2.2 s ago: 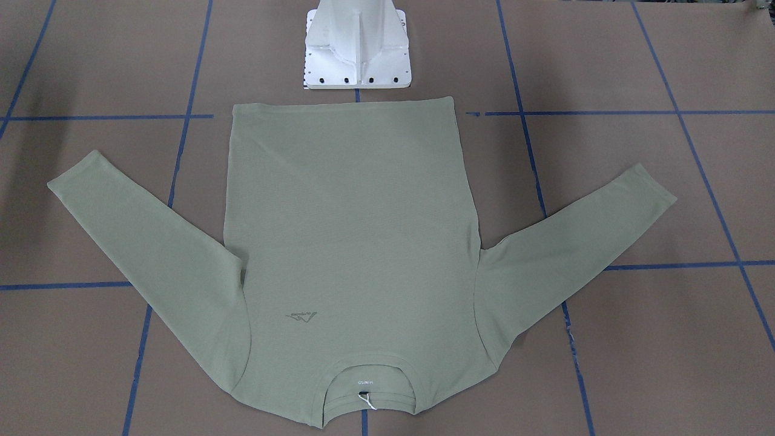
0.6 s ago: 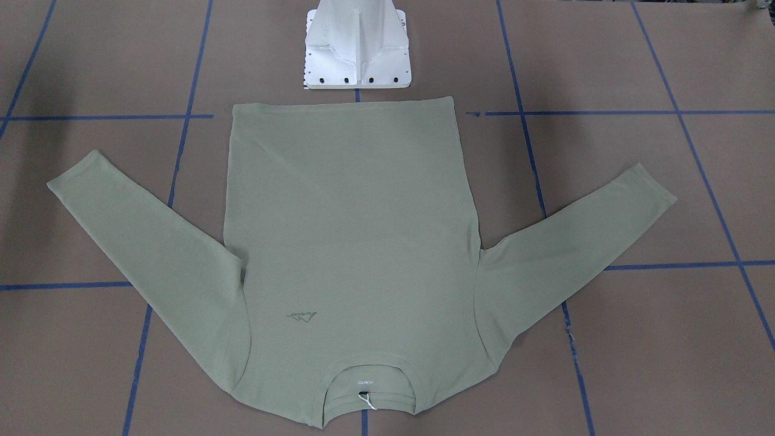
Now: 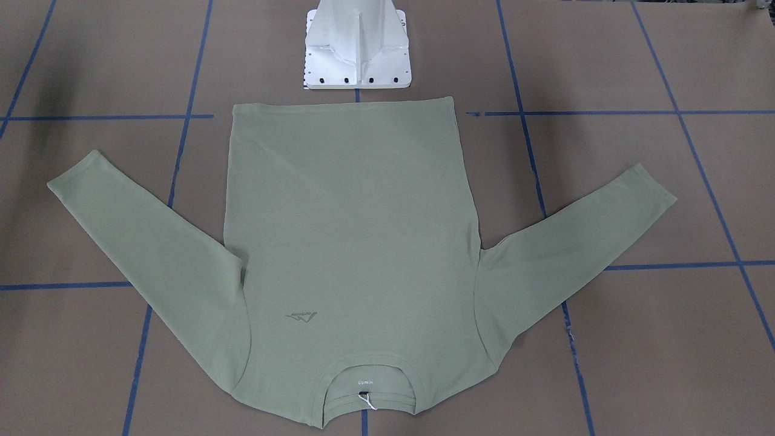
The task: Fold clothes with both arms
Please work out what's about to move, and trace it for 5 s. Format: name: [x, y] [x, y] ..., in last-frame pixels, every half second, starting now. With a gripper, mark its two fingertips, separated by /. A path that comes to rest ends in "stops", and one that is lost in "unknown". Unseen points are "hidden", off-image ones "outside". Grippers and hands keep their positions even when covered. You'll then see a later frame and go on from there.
green long-sleeve shirt: [355, 258] [355, 258] [355, 258] [355, 258] [355, 258] [355, 258] [356, 258] [357, 258] [363, 260] [373, 260] [384, 260]
robot's right gripper: outside [25, 160]/outside [54, 175]/[29, 174] [57, 181]/[32, 179] [63, 186]/[38, 185] [64, 188]/[44, 187] [54, 189]/[53, 189] [72, 180]/[71, 180] [137, 196]/[137, 196] [242, 222]/[241, 222] [375, 262]/[373, 261]

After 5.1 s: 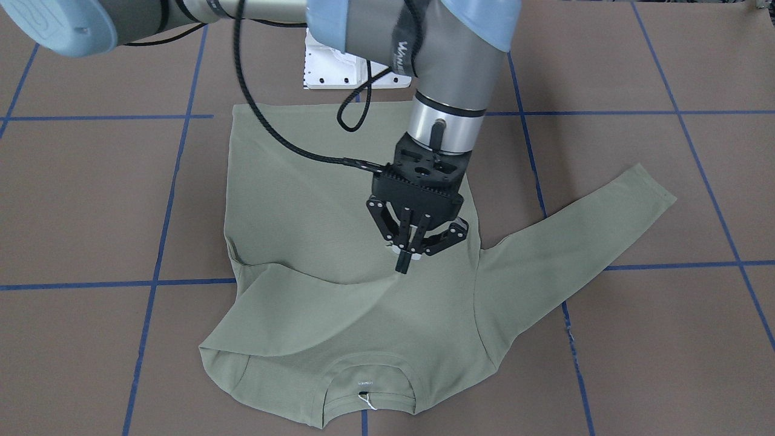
robot's left gripper: outside outside outside outside outside outside [756, 171]/[708, 148] [714, 166]/[671, 148] [679, 165]/[640, 147] [668, 168]/[631, 152] [660, 174]/[629, 159]
robot's right gripper: [402, 270]/[401, 270] [464, 242]/[463, 242] [499, 225]/[497, 224] [521, 234]/[478, 226] [496, 263]/[434, 250] [329, 293]/[252, 288] [38, 273]/outside outside outside stops

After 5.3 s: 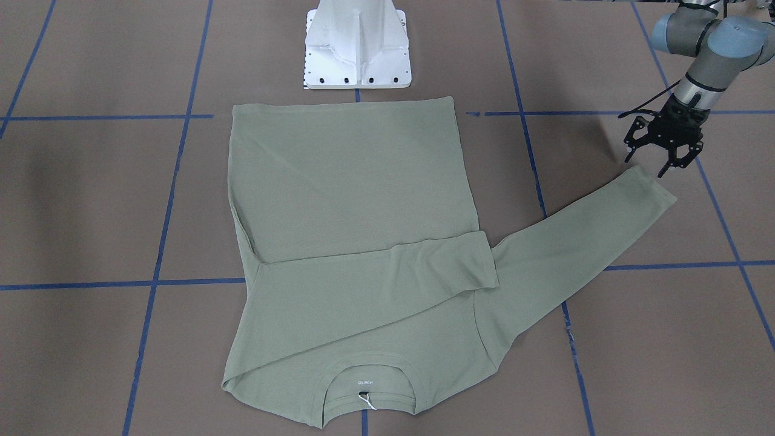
green long-sleeve shirt: [390, 259] [390, 259] [388, 259] [381, 260] [374, 261] [368, 261] [362, 261] stops
robot's left gripper: [657, 177]/[627, 163] [647, 177]/[632, 170] [638, 177]/[637, 177] [629, 212]/[628, 212] [560, 267]/[559, 267] [445, 292]/[444, 291] [339, 260]/[338, 260] [295, 224]/[295, 224] [272, 215]/[269, 214] [292, 224]/[270, 208] [353, 227]/[311, 205]

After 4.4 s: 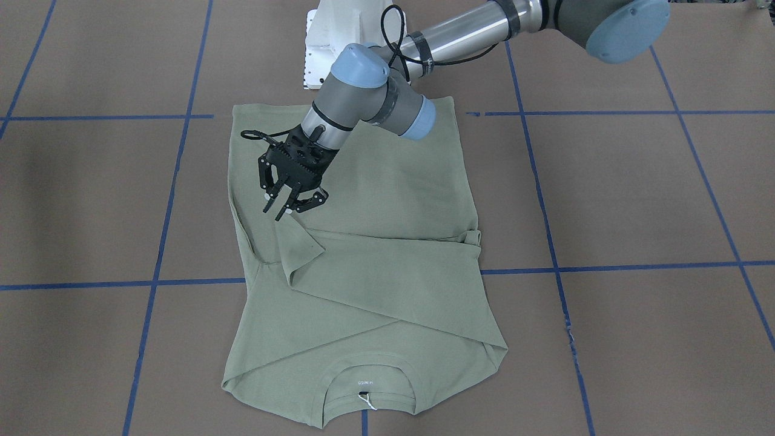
robot's left gripper: [286, 221]/[269, 210] [339, 231]/[299, 208] [435, 191]/[392, 171] [486, 150]/[443, 135] [465, 120]/[429, 113] [461, 105]/[434, 104] [459, 99]/[434, 99] [458, 101]/[437, 101] [457, 102]/[437, 102] stops
robot's right gripper: outside outside [36, 201]/outside [131, 149]/[88, 150] [188, 122]/[155, 120] [212, 108]/[187, 105] [218, 105]/[192, 103] stops

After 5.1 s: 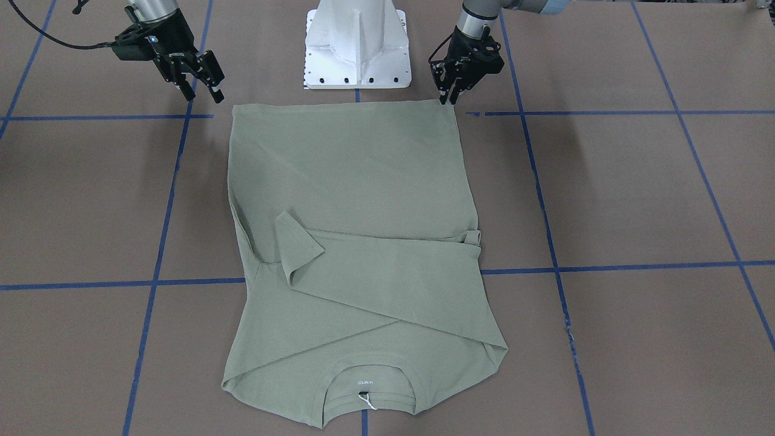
green long-sleeve shirt: [357, 260] [357, 260] [357, 260] [357, 259] [357, 258] [357, 258] [357, 258] [358, 248] [358, 232] [360, 226] [365, 233]
robot's left gripper: [450, 104]/[444, 104] [446, 101]/[446, 101] [440, 93]/[440, 93] [436, 88]/[436, 87] [435, 87]/[435, 87] [435, 86]/[435, 86] [436, 86]/[436, 86] [436, 84]/[436, 84] [434, 60]/[434, 60] [455, 3]/[455, 3] [474, 76]/[474, 76]
robot's right gripper: [221, 104]/[195, 102] [231, 106]/[207, 102] [246, 105]/[226, 99] [251, 109]/[229, 103] [248, 114]/[227, 107] [246, 116]/[228, 110] [248, 117]/[232, 112] [246, 117]/[245, 117] [246, 96]/[245, 96] [227, 40]/[226, 39] [233, 83]/[232, 83]

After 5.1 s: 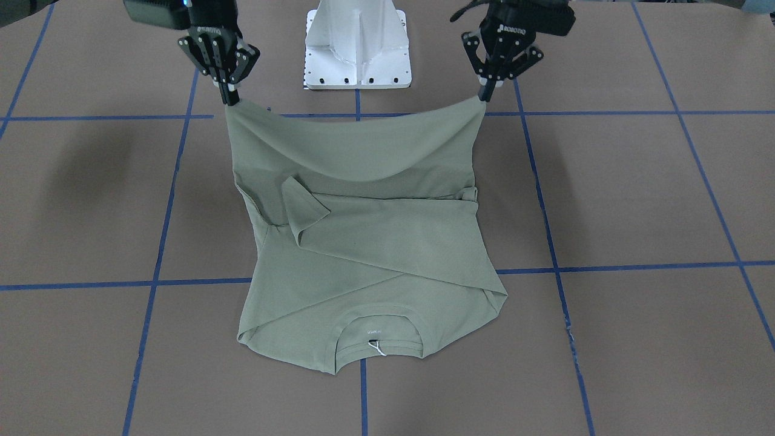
green long-sleeve shirt: [366, 235] [369, 251] [372, 266] [373, 275] stops
robot's left gripper: [486, 105]/[485, 105] [521, 201]/[521, 201] [520, 272]/[520, 272] [522, 310]/[521, 310] [523, 316]/[523, 316] [524, 315]/[519, 315] [533, 269]/[487, 263] [508, 209]/[471, 205] [495, 200]/[467, 199] [482, 196]/[464, 196] [472, 194]/[471, 194]
robot's right gripper: [233, 109]/[232, 109] [244, 226]/[243, 226] [262, 311]/[261, 310] [254, 342]/[253, 342] [240, 349]/[239, 348] [240, 352]/[228, 348] [261, 337]/[211, 331] [267, 323]/[214, 319] stops

